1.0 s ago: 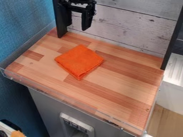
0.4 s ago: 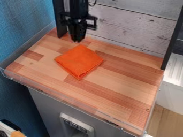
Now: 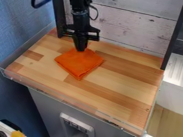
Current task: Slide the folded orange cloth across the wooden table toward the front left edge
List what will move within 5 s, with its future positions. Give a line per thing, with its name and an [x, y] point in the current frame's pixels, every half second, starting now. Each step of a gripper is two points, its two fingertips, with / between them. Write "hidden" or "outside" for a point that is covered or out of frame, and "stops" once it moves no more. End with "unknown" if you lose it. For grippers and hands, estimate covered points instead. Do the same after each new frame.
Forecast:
folded orange cloth: [79, 61] [79, 61] [80, 61] [78, 63] [71, 68] [65, 73] [63, 74] stops
black robot gripper: [79, 51]/[82, 51] [82, 61]/[85, 61] [83, 63]/[86, 63] [81, 64]/[84, 64] [75, 68]/[78, 69] [66, 74]/[69, 75] [75, 66]/[85, 68] [90, 54]/[108, 58] [106, 43]/[130, 50] [119, 40]/[144, 46] [128, 39]/[153, 44]

